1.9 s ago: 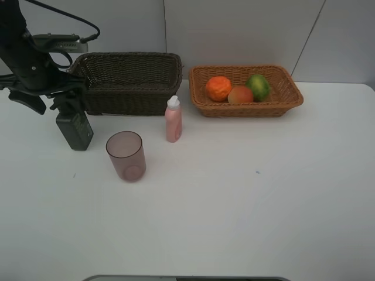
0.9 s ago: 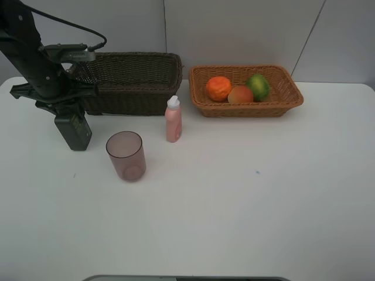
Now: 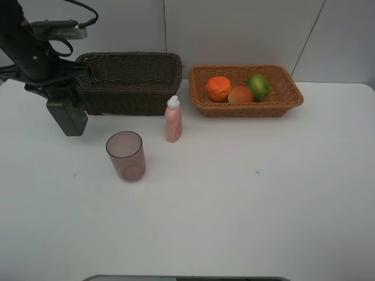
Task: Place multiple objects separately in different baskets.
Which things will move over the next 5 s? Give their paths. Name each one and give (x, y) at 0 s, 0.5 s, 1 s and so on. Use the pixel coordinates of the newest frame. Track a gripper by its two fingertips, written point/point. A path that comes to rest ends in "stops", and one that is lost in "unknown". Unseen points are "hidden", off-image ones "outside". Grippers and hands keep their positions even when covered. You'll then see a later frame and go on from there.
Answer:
dark green bottle: (65, 110) (54, 51) (87, 57) (109, 64) (113, 70) (117, 74) stops
black gripper: (52, 101)/(75, 101) (37, 38)/(66, 39) (74, 47)/(96, 48) (96, 58)/(117, 58) (97, 66)/(122, 67) (97, 70)/(126, 71) (104, 48)/(138, 51) (148, 57)/(182, 67) (161, 86)/(195, 97) (159, 103)/(191, 115) (162, 107)/(192, 117)

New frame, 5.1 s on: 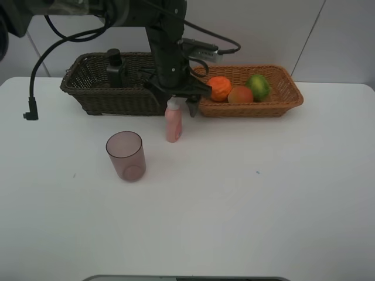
pink bottle with white cap: (173, 120) (173, 120) (173, 121) (175, 116) (157, 63) (126, 42) (131, 60) (139, 69) (146, 77) (148, 76) (150, 75)
black gripper: (163, 108)/(193, 117) (163, 117)/(189, 127) (166, 118)/(182, 125) (167, 112)/(182, 117) (145, 55)/(166, 63) (114, 37)/(134, 42) (119, 56)/(137, 60) (126, 64)/(145, 68) (130, 72)/(152, 77) (118, 79)/(145, 87) (106, 87)/(138, 98)

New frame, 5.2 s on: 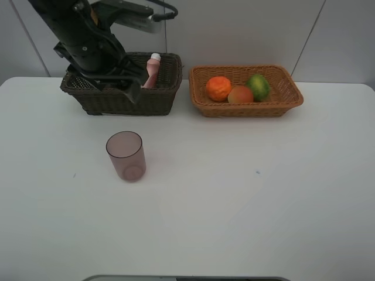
translucent pink cup: (126, 156) (126, 156) (126, 156) (126, 156) (126, 156) (124, 154) (122, 153) (120, 152) (113, 147) (79, 109) (57, 49)
black gripper: (100, 90)/(134, 103) (92, 112)/(128, 124) (88, 130)/(126, 141) (93, 143)/(129, 152) (96, 146)/(128, 155) (104, 149)/(122, 154) (108, 150)/(116, 152) (107, 150)/(115, 152) (99, 145)/(107, 146) (61, 108)/(69, 107) (34, 51)/(42, 46)

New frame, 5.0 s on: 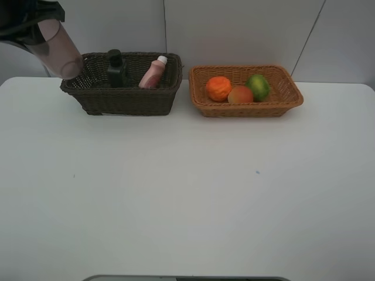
translucent pink cup: (56, 49) (74, 49) (83, 63) (90, 72) (95, 75) stops
black gripper: (32, 52)/(40, 46) (54, 50)/(62, 45) (65, 62)/(72, 58) (67, 67)/(82, 65) (57, 60)/(88, 59) (22, 42)/(61, 41) outside outside outside outside outside

